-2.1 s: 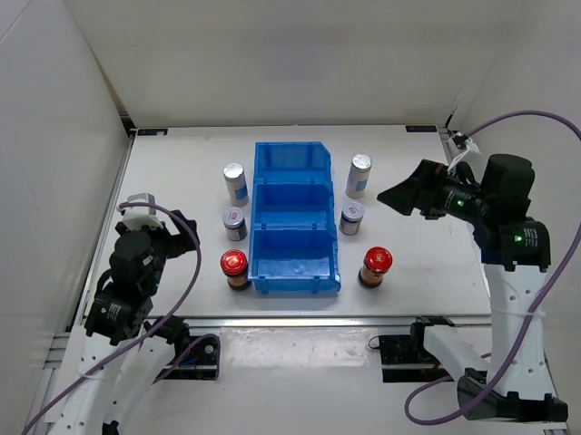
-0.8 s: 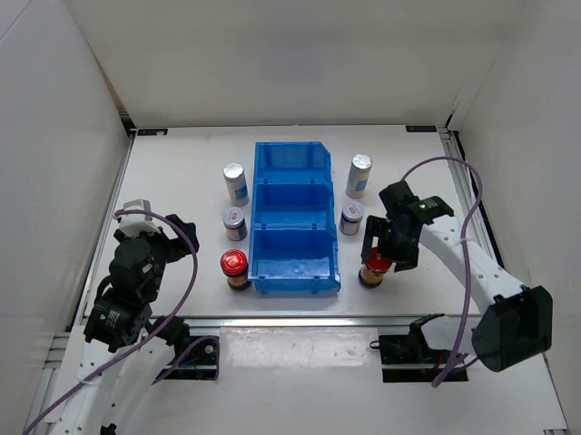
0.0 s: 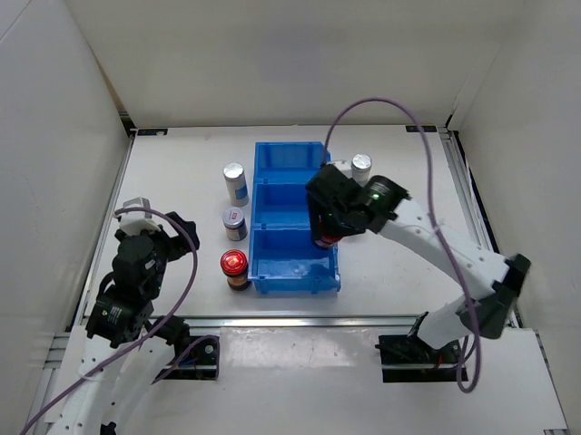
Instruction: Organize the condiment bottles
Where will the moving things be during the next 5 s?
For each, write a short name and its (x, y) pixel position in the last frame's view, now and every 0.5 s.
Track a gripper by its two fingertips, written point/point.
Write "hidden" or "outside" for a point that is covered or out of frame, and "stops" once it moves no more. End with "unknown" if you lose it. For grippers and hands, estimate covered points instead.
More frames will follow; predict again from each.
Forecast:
red-lidded sauce jar: (330, 230) (314, 252) stops
red-lidded sauce jar: (236, 270) (236, 270) (236, 270) (236, 270) (236, 270) (236, 270) (231, 248) (244, 231) (275, 250) (273, 256) (275, 256)
robot's left gripper: (160, 231)/(192, 222) (167, 231)/(199, 223) (183, 231)/(214, 225) (211, 241)/(238, 236) (219, 259)/(248, 256) (222, 263)/(246, 261) (203, 255)/(230, 252) (233, 221)/(259, 219) (257, 247)/(282, 249) (258, 242)/(289, 245) (174, 180)/(208, 172)
robot's right gripper: (317, 233)/(343, 229) (301, 250)/(325, 248) (302, 247)/(335, 247) (316, 249)/(350, 249) (323, 248)/(355, 251) (322, 247)/(355, 250) (324, 246)/(356, 250) (327, 245)/(359, 251) stops

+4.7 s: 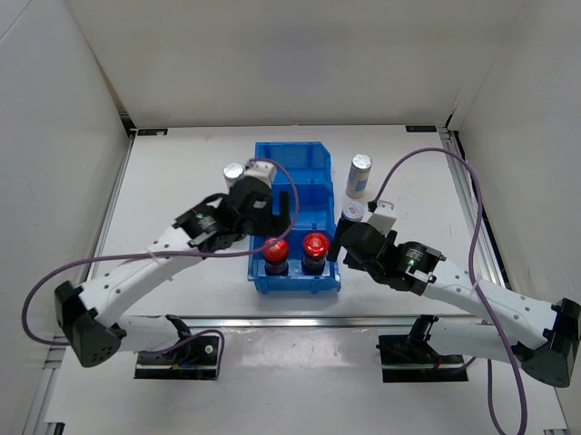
short white-lidded jar: hidden (234, 224) (234, 224) (230, 224) (245, 191) (272, 171) (279, 197) (278, 201) stops
robot's left gripper: (255, 217)/(287, 222) (190, 199)/(220, 194) (213, 208)/(240, 206) (221, 219)/(242, 216) (212, 188)/(236, 185) (271, 172)/(294, 173) (266, 195)/(288, 196) (265, 196)/(291, 198) (246, 164)/(277, 167) (198, 203)/(231, 210) (200, 193)/(234, 200)
robot's right gripper: (331, 247)/(363, 253) (331, 247)/(363, 253) (329, 249)/(361, 254) (327, 249)/(359, 254) (327, 249)/(359, 254) (327, 248)/(359, 253) (327, 247)/(360, 253) (327, 247)/(360, 253) (347, 228)/(382, 235) (350, 209)/(381, 214) (340, 221)/(364, 224)

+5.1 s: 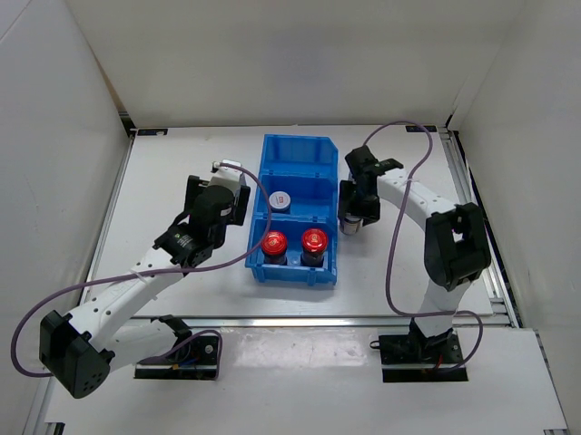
short white-lidded jar: (351, 218) (351, 211) (350, 208) (352, 209) (354, 199) (325, 200) (296, 209) stops
robot's left gripper: (200, 193)/(234, 200) (200, 193)/(234, 200) (201, 194)/(234, 201) (201, 194)/(234, 201) (201, 194)/(234, 201) (202, 194)/(235, 202) (201, 194)/(234, 202) (201, 195)/(234, 201) (191, 152)/(222, 146) (220, 160)/(249, 159) (223, 176)/(246, 176)
robot's right gripper: (342, 221)/(362, 224) (345, 192)/(354, 192) (342, 196)/(372, 196) (343, 205)/(370, 206) (350, 207)/(369, 208) (329, 176)/(347, 175) (316, 191)/(316, 191) (315, 194)/(344, 196) (345, 218)/(347, 219) (353, 221)/(353, 221) (353, 220)/(353, 220)

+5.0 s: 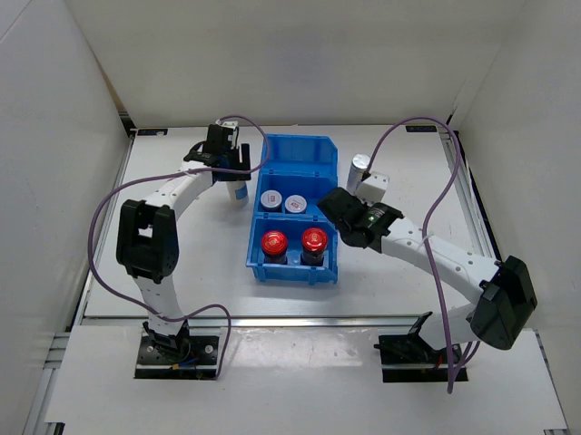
tall silver-capped shaker: (236, 184) (231, 168) (280, 100) (286, 147) (286, 155) stops
tall silver-capped shaker: (359, 176) (359, 176) (359, 176) (359, 176) (359, 176) (359, 176) (359, 176) (359, 172) (354, 163) stops
robot's left gripper: (223, 176)/(246, 176) (218, 159)/(239, 157) (263, 84)/(285, 84) (279, 150)/(297, 152) (269, 142)/(296, 147) (163, 175)/(201, 176) (156, 185)/(192, 181) (155, 182)/(192, 177) (158, 182)/(195, 177) (163, 182)/(199, 178) (181, 184)/(216, 183)
robot's right gripper: (353, 220)/(353, 220) (354, 220)/(354, 220) (353, 221)/(353, 221) (352, 220)/(354, 221) (339, 214)/(370, 226) (358, 166)/(389, 175) (345, 161)/(374, 165) (363, 168)/(365, 168) (351, 132)/(373, 134) (351, 146)/(378, 149) (349, 144)/(373, 151)

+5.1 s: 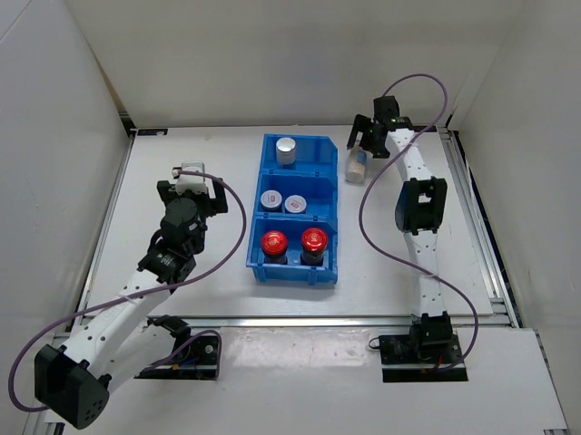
tall silver-capped shaker: (358, 163) (360, 174) (365, 197) (367, 207) (369, 202) (369, 180) (364, 190) (362, 191) (361, 189) (364, 187) (360, 166)
robot's right gripper: (349, 149)/(372, 156) (352, 156)/(363, 161) (356, 195)/(376, 202) (361, 186)/(381, 192) (368, 195)/(384, 200) (366, 168)/(384, 171) (369, 179)/(379, 180) (351, 200)/(374, 201) (352, 198)/(368, 200) (355, 197)/(372, 199) (351, 162)/(367, 167)

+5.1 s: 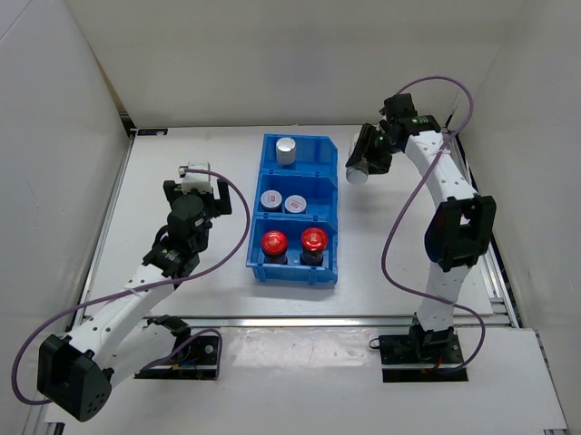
tall silver-capped shaker: (359, 161) (357, 158) (363, 172) (367, 192) (368, 204) (368, 204) (369, 203) (373, 196) (376, 186) (374, 176) (363, 154)
robot's right gripper: (349, 165)/(364, 172) (348, 158)/(356, 171) (354, 175)/(365, 185) (360, 210)/(375, 216) (359, 217)/(381, 220) (361, 224)/(380, 227) (362, 224)/(381, 226) (366, 208)/(385, 209) (367, 198)/(388, 199) (368, 188)/(389, 189) (347, 151)/(367, 154)

